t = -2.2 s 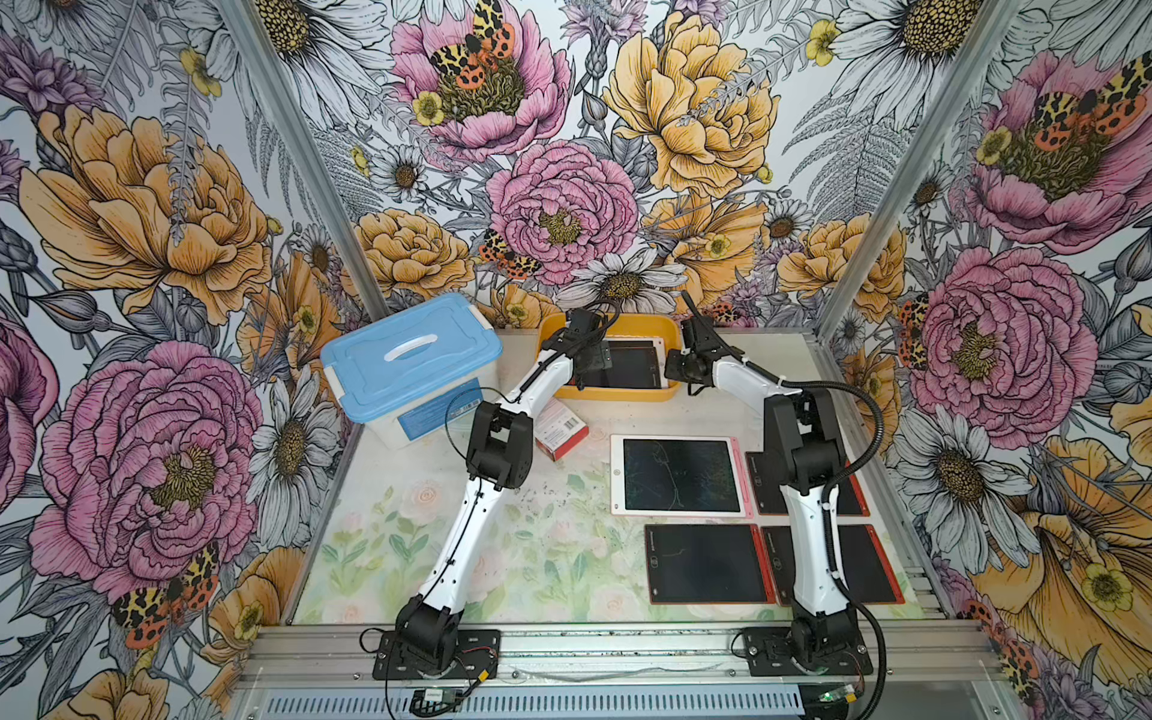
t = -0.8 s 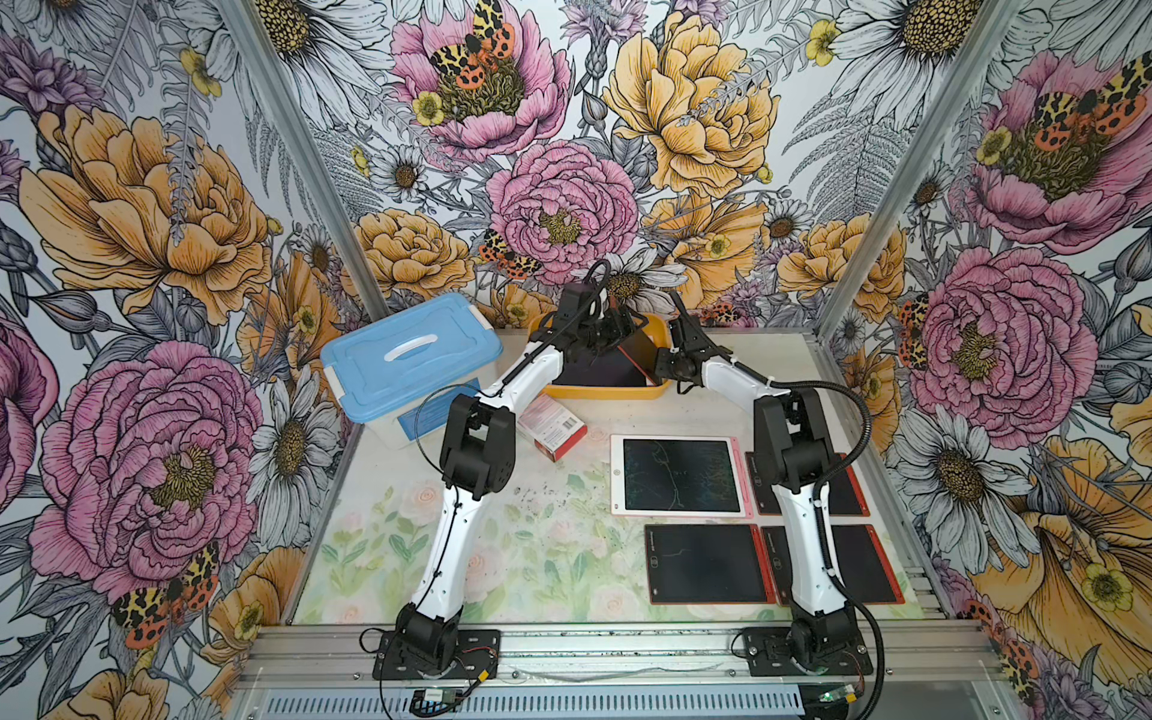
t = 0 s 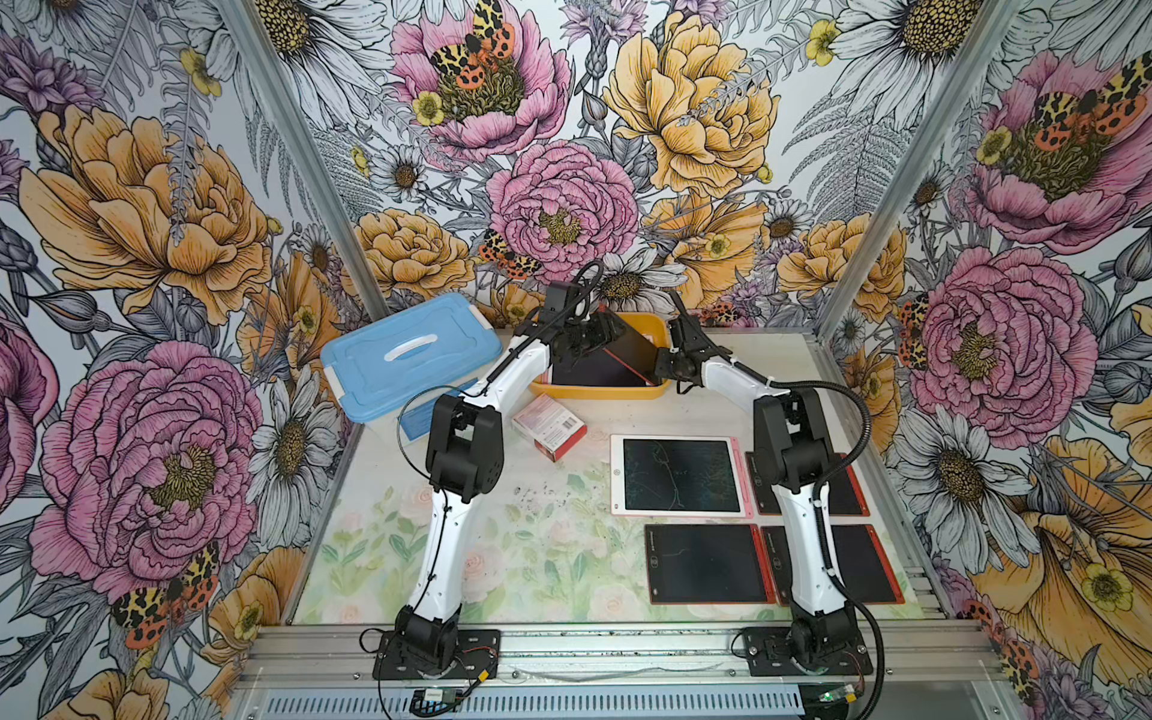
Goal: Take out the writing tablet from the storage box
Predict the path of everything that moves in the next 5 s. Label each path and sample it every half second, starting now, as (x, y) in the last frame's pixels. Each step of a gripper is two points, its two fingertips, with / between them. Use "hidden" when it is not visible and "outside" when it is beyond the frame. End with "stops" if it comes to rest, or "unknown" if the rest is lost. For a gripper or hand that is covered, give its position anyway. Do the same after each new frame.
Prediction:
red and black writing tablet: (630, 347) (628, 347) (626, 344) (621, 335) (641, 323) (710, 343) (760, 380) (782, 396) (787, 405) stops
robot's left gripper: (608, 340)/(626, 330) (606, 343)/(612, 340) (606, 343)/(608, 343) (594, 329)/(596, 328) (613, 321)/(615, 320) (691, 342)/(692, 341) (734, 376)/(735, 375) (753, 401)/(754, 400) (755, 408)/(761, 404) (750, 425)/(764, 416) (744, 430)/(768, 419)
robot's right gripper: (662, 365)/(664, 365) (662, 364)/(664, 365) (659, 361)/(666, 363) (663, 335)/(681, 339) (706, 321)/(736, 330) (754, 326)/(795, 343) (763, 334)/(803, 353) stops

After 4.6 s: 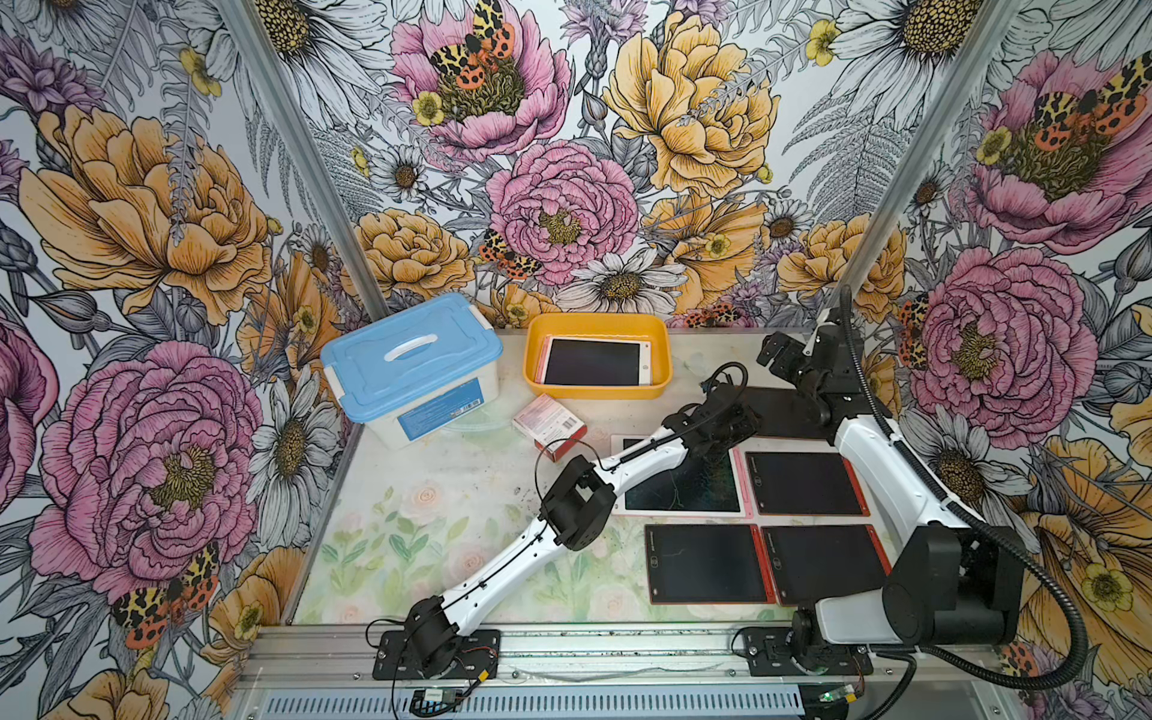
yellow storage box: (599, 356) (599, 356) (599, 356) (599, 356) (599, 356) (599, 356) (601, 356) (613, 359) (625, 363) stops
pink and white writing tablet: (594, 362) (594, 362) (594, 362) (594, 362) (594, 362) (594, 362) (597, 363) (610, 366) (622, 370) (626, 371) (635, 366)
robot's left gripper: (748, 429)/(764, 419) (743, 429)/(769, 417) (738, 397)/(770, 388) (661, 378)/(699, 371) (583, 355)/(621, 345) (551, 353)/(589, 345) (537, 348)/(575, 340) (555, 355)/(592, 350) (569, 363)/(606, 361) (566, 370)/(602, 365) (582, 368)/(616, 357)
robot's right gripper: (768, 339)/(806, 359) (768, 340)/(806, 361) (776, 345)/(814, 366) (769, 354)/(805, 374) (715, 345)/(748, 361) (667, 353)/(695, 364) (666, 366)/(676, 369) (683, 371)/(686, 372) (696, 379)/(698, 380) stops

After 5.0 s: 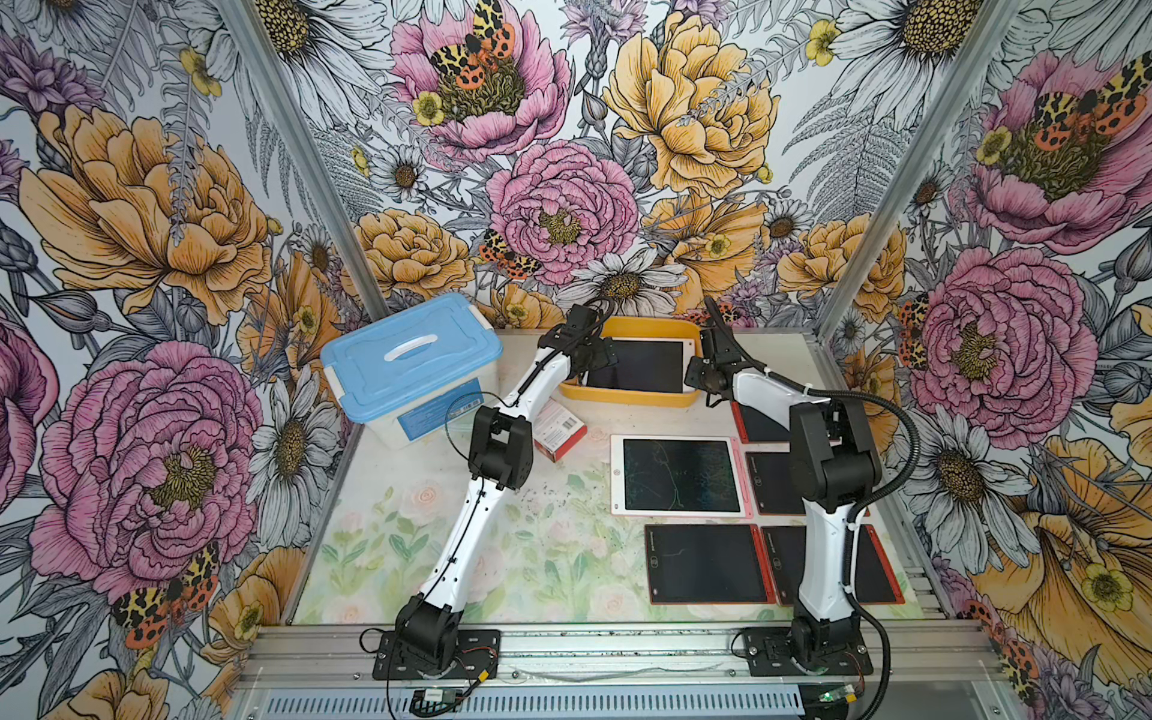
pink and white writing tablet: (635, 365) (639, 351) (645, 346) (648, 341) (650, 336) (650, 335) (646, 332) (626, 327) (598, 337) (572, 383) (544, 452)
robot's left gripper: (583, 368)/(616, 356) (589, 345)/(619, 328) (617, 338)/(644, 318) (620, 344)/(649, 324) (616, 337)/(634, 327) (618, 334)/(623, 331) (618, 329)/(619, 329) (592, 322)/(593, 321) (558, 330)/(559, 329) (527, 391)/(528, 390) (497, 477)/(498, 476)
robot's right gripper: (697, 375)/(700, 375) (700, 375)/(702, 375) (700, 372)/(702, 373) (699, 372)/(702, 373) (699, 372)/(702, 373) (701, 372)/(703, 372) (702, 371)/(704, 372) (705, 371)/(708, 372) (702, 357)/(719, 364) (694, 332)/(718, 341) (691, 355)/(716, 364)

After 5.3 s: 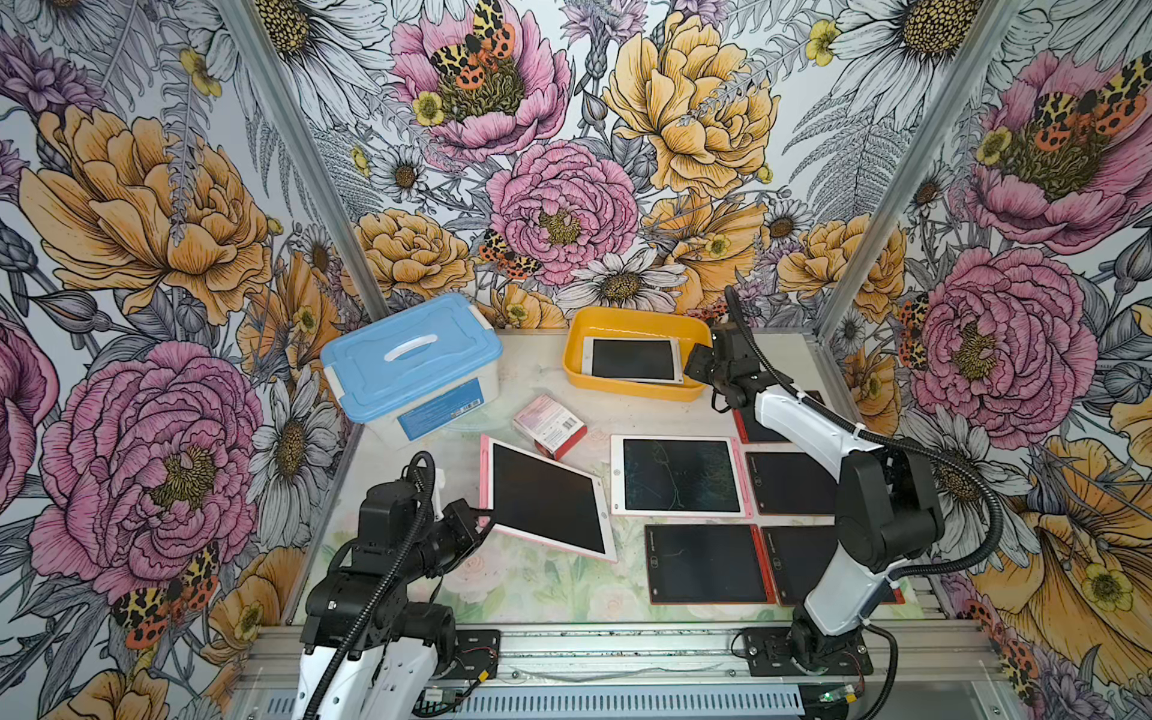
yellow storage box: (637, 355) (637, 355) (637, 355) (637, 355) (637, 355) (637, 355) (637, 355) (632, 356) (617, 360) stops
pink and white writing tablet: (547, 499) (540, 506) (538, 506) (538, 519) stops
white writing tablet: (632, 358) (632, 358) (632, 358) (632, 358) (632, 358) (632, 358) (632, 358) (626, 358) (610, 365) stops
robot's left gripper: (495, 517)/(497, 516) (483, 530)/(485, 528) (461, 545)/(475, 533) (447, 541)/(468, 524) (448, 469)/(477, 449) (520, 374)/(562, 359) (576, 328)/(614, 319) (583, 354)/(620, 347) (561, 363)/(597, 356) (550, 360)/(585, 352) (562, 364)/(594, 354)
robot's right gripper: (691, 355)/(717, 364) (691, 354)/(716, 363) (688, 358)/(713, 367) (686, 356)/(711, 365) (688, 355)/(713, 364) (703, 347)/(732, 358) (697, 367)/(714, 374) (692, 370)/(697, 371) (682, 372)/(685, 373) stops

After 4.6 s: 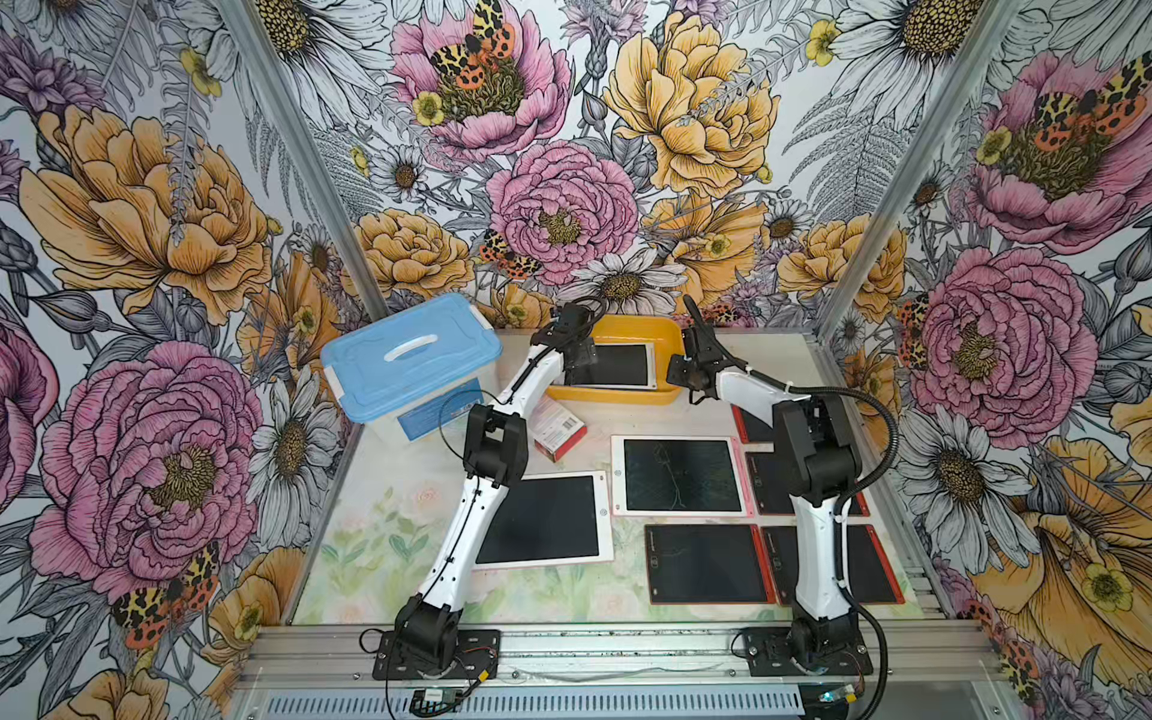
yellow storage box: (612, 358) (610, 358) (609, 357) (606, 356) (602, 356) (596, 355) (585, 349) (575, 344) (564, 342) stops
white writing tablet: (607, 365) (616, 364) (620, 361) (622, 351) (622, 346) (616, 340) (599, 330) (583, 319) (534, 293) (523, 285) (569, 295)
robot's left gripper: (550, 362)/(585, 354) (566, 363)/(597, 352) (575, 360)/(600, 345) (595, 328)/(615, 311) (593, 340)/(604, 331) (592, 330)/(593, 329) (568, 315)/(570, 314) (553, 307)/(554, 306) (506, 293)/(507, 291) (491, 284)/(493, 283) (539, 289)/(540, 288)
robot's right gripper: (678, 370)/(680, 371) (675, 370)/(678, 370) (674, 367)/(676, 367) (672, 365)/(674, 366) (669, 366)/(671, 366) (666, 366)/(668, 367) (650, 361)/(652, 361) (638, 358)/(640, 358) (627, 357)/(629, 358) (617, 353)/(630, 361) (682, 311)/(710, 326)

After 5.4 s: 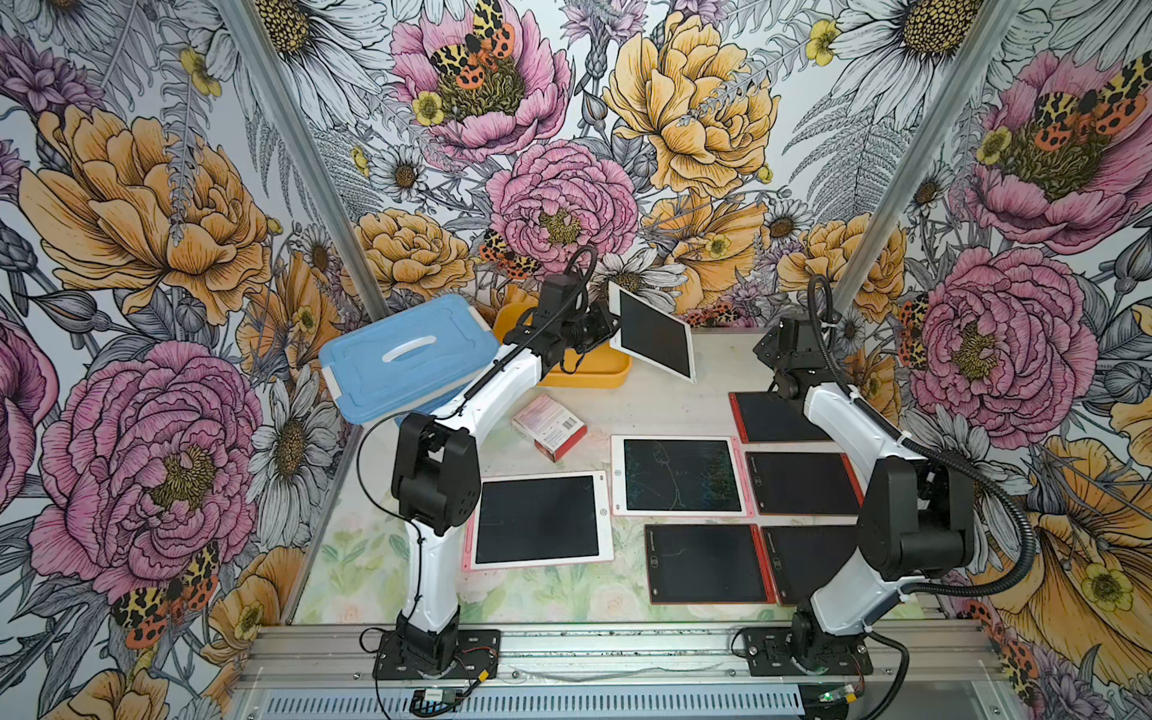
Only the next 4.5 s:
white writing tablet: (652, 331) (675, 362) (673, 380) (673, 382) (648, 319) (612, 310) (605, 317) (581, 320) stops
robot's left gripper: (621, 322)/(622, 321) (646, 351)/(647, 350) (646, 366)/(647, 365) (644, 367)/(646, 367) (610, 309)/(611, 308) (570, 299)/(571, 298) (556, 306)/(557, 305) (531, 313)/(531, 312) stops
robot's right gripper: (772, 338)/(801, 360) (789, 351)/(817, 375) (785, 350)/(812, 373) (769, 350)/(796, 372) (729, 351)/(750, 367) (710, 331)/(719, 340) (686, 334)/(686, 338) (668, 344)/(667, 347) (658, 344)/(656, 345) (655, 343)/(654, 344)

